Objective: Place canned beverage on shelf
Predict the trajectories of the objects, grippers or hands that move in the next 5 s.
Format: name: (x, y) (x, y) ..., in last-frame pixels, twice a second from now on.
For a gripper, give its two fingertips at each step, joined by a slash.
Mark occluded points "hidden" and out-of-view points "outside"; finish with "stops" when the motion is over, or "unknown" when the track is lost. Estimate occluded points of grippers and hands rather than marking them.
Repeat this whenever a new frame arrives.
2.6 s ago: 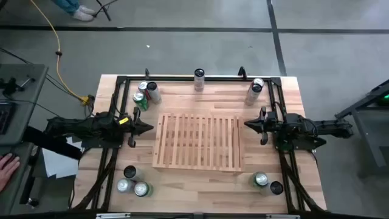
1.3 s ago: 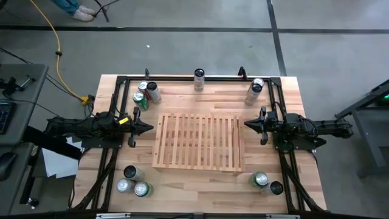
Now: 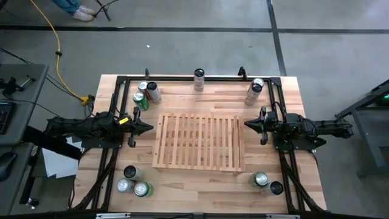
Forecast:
robot's left gripper: (153, 128)/(153, 128) (153, 128)/(153, 128) (150, 125)/(150, 125) (147, 105)/(147, 106) (148, 80)/(157, 84) (149, 78)/(160, 81) (145, 80)/(156, 82) (147, 80)/(157, 82) (146, 79)/(158, 82) (142, 83)/(155, 84) (145, 84)/(157, 86)

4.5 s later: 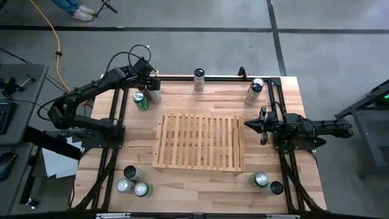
tall silver can with black top: (154, 93) (155, 94) (155, 94) (156, 95) (156, 95) (156, 95) (156, 95) (156, 86) (156, 83) (160, 110) (169, 115)
robot's left gripper: (142, 83)/(155, 84) (145, 84)/(157, 86) (148, 85)/(160, 87) (150, 85)/(161, 90) (152, 83)/(160, 94) (154, 83)/(155, 96) (155, 85)/(155, 98) (154, 84)/(155, 93) (148, 76)/(153, 83) (155, 101)/(159, 109) (164, 106)/(166, 116)

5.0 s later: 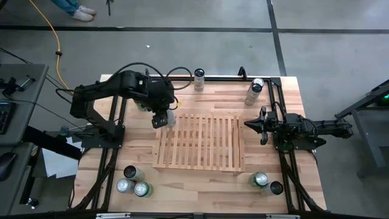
robot's left gripper: (164, 106)/(166, 116) (164, 103)/(167, 118) (164, 104)/(167, 119) (166, 97)/(169, 113) (159, 73)/(164, 87) (156, 80)/(158, 95) (151, 80)/(153, 95) (144, 86)/(146, 100) (143, 95)/(146, 108) (143, 93)/(147, 106) (148, 95)/(152, 108)
robot's right gripper: (244, 123)/(244, 123) (244, 123)/(244, 123) (244, 123)/(244, 123) (244, 123)/(244, 123) (244, 123)/(244, 123) (248, 113)/(248, 113) (263, 93)/(263, 93) (225, 83)/(225, 83) (188, 106)/(190, 102) (183, 127)/(187, 112) (175, 128)/(181, 114)

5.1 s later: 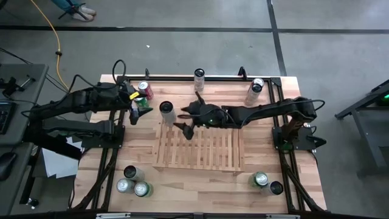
tall silver can with black top: (168, 114) (168, 114) (170, 114) (172, 115) (171, 114) (173, 110) (173, 111) (173, 113) (168, 105) (161, 93) (165, 93)
robot's left gripper: (148, 95)/(153, 108) (156, 94)/(161, 108) (160, 95)/(165, 108) (161, 95)/(166, 108) (153, 96)/(155, 108) (159, 100)/(156, 112) (171, 112)/(169, 123) (176, 118)/(173, 127) (170, 114)/(169, 122) (161, 85)/(166, 92) (165, 93)/(171, 99)
robot's right gripper: (173, 124)/(181, 111) (171, 122)/(179, 108) (170, 119)/(178, 105) (168, 119)/(175, 106) (170, 115)/(172, 107) (174, 111)/(171, 104) (175, 111)/(171, 104) (175, 113)/(171, 105) (177, 105)/(173, 97) (173, 96)/(173, 87) (172, 91)/(176, 80)

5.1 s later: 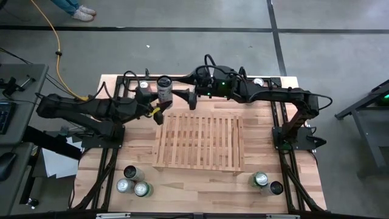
tall silver can with black top: (165, 92) (167, 95) (170, 96) (172, 93) (165, 103) (160, 110) (160, 110) stops
robot's left gripper: (165, 93)/(171, 100) (169, 97)/(175, 104) (171, 98)/(177, 105) (167, 98)/(174, 108) (140, 84)/(146, 93) (135, 80)/(141, 88) (136, 80)/(141, 89) (137, 81)/(142, 89) (146, 100)/(149, 107) (149, 104)/(149, 104) (149, 104)/(149, 104)
robot's right gripper: (171, 92)/(175, 81) (165, 97)/(169, 87) (164, 98)/(168, 88) (166, 97)/(168, 88) (161, 106)/(163, 97) (155, 110)/(157, 100) (156, 113)/(158, 103) (156, 116)/(159, 105) stops

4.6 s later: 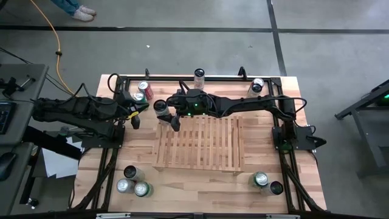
tall silver can with black top: (199, 80) (199, 80) (199, 80) (199, 80) (199, 80) (199, 80) (199, 80) (200, 81) (205, 83) (200, 120) (192, 137)
robot's left gripper: (149, 104)/(149, 104) (149, 104)/(149, 104) (147, 103)/(147, 103) (144, 98)/(144, 98) (144, 98)/(144, 98) (144, 98)/(144, 98) (144, 98)/(144, 98) (144, 97)/(144, 97) (138, 88)/(139, 90) (159, 110)/(156, 123) (177, 127)/(177, 141)
robot's right gripper: (157, 116)/(160, 105) (158, 118)/(161, 106) (167, 120)/(171, 105) (196, 115)/(200, 99) (200, 88)/(207, 76) (196, 81)/(204, 71) (195, 81)/(204, 71) (195, 79)/(200, 73) (206, 83)/(210, 74) (203, 120)/(203, 109) (196, 136)/(194, 124)

